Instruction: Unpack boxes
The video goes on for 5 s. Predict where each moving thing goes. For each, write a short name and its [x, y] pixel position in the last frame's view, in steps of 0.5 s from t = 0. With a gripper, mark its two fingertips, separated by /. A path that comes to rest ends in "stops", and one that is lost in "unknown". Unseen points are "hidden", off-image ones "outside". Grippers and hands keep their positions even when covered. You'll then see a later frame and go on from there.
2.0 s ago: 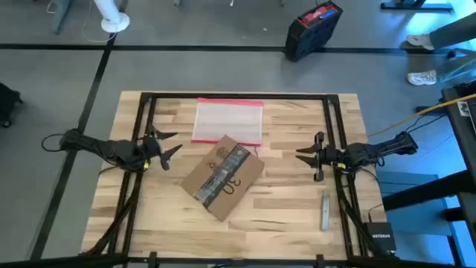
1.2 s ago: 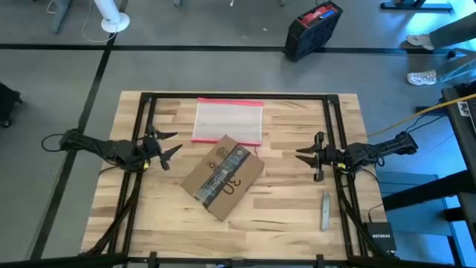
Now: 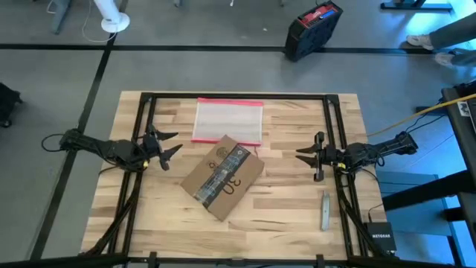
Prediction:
robot's left gripper: [179, 134]/[183, 144] [178, 132]/[182, 142] [132, 120]/[132, 134] [159, 104]/[162, 122] [188, 133]/[189, 146] [207, 153]/[207, 165] [203, 133]/[203, 149] [222, 115]/[223, 132] [220, 119]/[221, 132] [217, 140]/[218, 152] [221, 157]/[222, 168]

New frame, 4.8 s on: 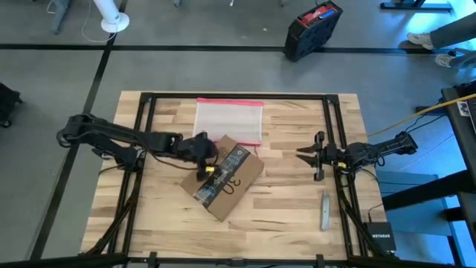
robot's left gripper: [219, 153]/[220, 165] [219, 159]/[220, 170] [221, 160]/[221, 171] [223, 167]/[222, 179] [222, 173]/[220, 185] [222, 173]/[220, 186] [222, 174]/[219, 187] [222, 178]/[218, 190] [221, 178]/[218, 190] [221, 176]/[217, 188] [214, 170]/[210, 183]
robot's right gripper: [296, 155]/[296, 151] [307, 148]/[308, 137] [288, 162]/[289, 146] [271, 176]/[271, 163] [294, 187]/[299, 178] [308, 201]/[316, 194] [321, 210]/[330, 205] [317, 216]/[326, 212] [308, 208]/[313, 205] [296, 196]/[301, 192] [282, 193]/[286, 189]

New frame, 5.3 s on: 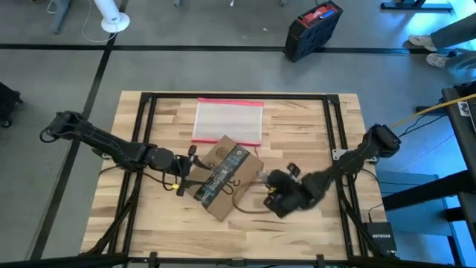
silver utility knife: [273, 181] [244, 166] [231, 165] [232, 167] [235, 168] [237, 171] [235, 174] stops
robot's left gripper: [211, 171]/[208, 183] [207, 177]/[204, 189] [208, 175]/[205, 187] [211, 159]/[211, 172] [221, 154]/[222, 166] [227, 149]/[228, 160] [227, 142]/[229, 154] [227, 153]/[228, 165] [226, 155]/[226, 167] [228, 173]/[227, 185] [229, 170]/[227, 183]
robot's right gripper: [266, 183]/[270, 178] [239, 163]/[242, 158] [228, 169]/[232, 161] [233, 167]/[237, 159] [249, 163]/[251, 159] [252, 166]/[253, 164] [247, 174]/[248, 172] [238, 181]/[239, 178] [239, 179]/[240, 176] [239, 166]/[240, 164] [241, 161]/[242, 158]

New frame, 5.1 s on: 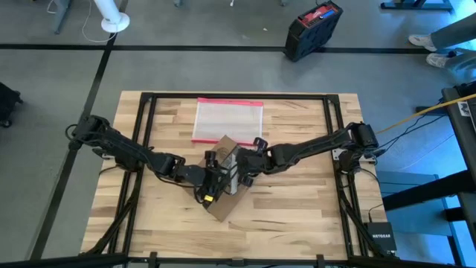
robot's left gripper: [229, 170]/[228, 182] [234, 168]/[233, 180] [236, 163]/[235, 175] [229, 160]/[228, 172] [228, 155]/[226, 167] [227, 155]/[225, 166] [228, 153]/[224, 164] [228, 154]/[224, 165] stops
robot's right gripper: [242, 161]/[243, 158] [236, 162]/[237, 160] [235, 161]/[236, 158] [240, 158]/[241, 155] [239, 157]/[241, 152] [239, 158]/[243, 149] [240, 172]/[243, 164] stops

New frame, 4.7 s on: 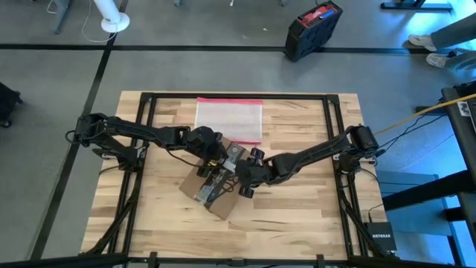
silver utility knife: [232, 168] [231, 168] [229, 167] [228, 167] [226, 165] [224, 164] [224, 164] [223, 163] [224, 163] [224, 163] [224, 157]
robot's left gripper: [228, 156]/[224, 167] [228, 159]/[224, 170] [225, 158]/[220, 169] [223, 153]/[219, 163] [221, 157]/[217, 166] [221, 160]/[216, 170] [220, 163]/[216, 170] [219, 165]/[218, 168] [219, 165]/[218, 168] [223, 163]/[222, 166] [231, 155]/[230, 158]
robot's right gripper: [239, 176]/[242, 167] [240, 173]/[241, 168] [241, 172]/[242, 166] [239, 169]/[240, 163] [234, 166]/[234, 160] [230, 166]/[230, 161] [229, 167]/[229, 161] [229, 166]/[229, 160] [234, 168]/[235, 158] [241, 167]/[244, 157] [251, 161]/[256, 151]

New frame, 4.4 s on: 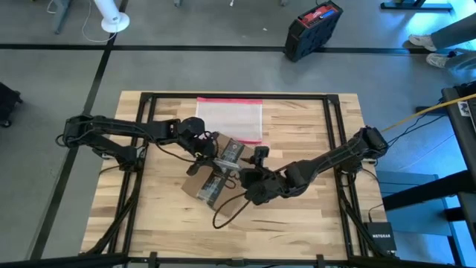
silver utility knife: [224, 164] [224, 158] [224, 152] [224, 146] [224, 148] [224, 149] stops
robot's left gripper: [222, 164]/[220, 167] [229, 157]/[228, 160] [233, 152]/[231, 155] [223, 144]/[222, 148] [222, 145]/[221, 149] [226, 145]/[226, 149] [227, 145]/[227, 149] stops
robot's right gripper: [239, 169]/[242, 158] [251, 161]/[255, 151] [246, 164]/[251, 153] [235, 158]/[241, 147] [220, 156]/[223, 143] [212, 157]/[215, 144] [212, 154]/[214, 145] stops

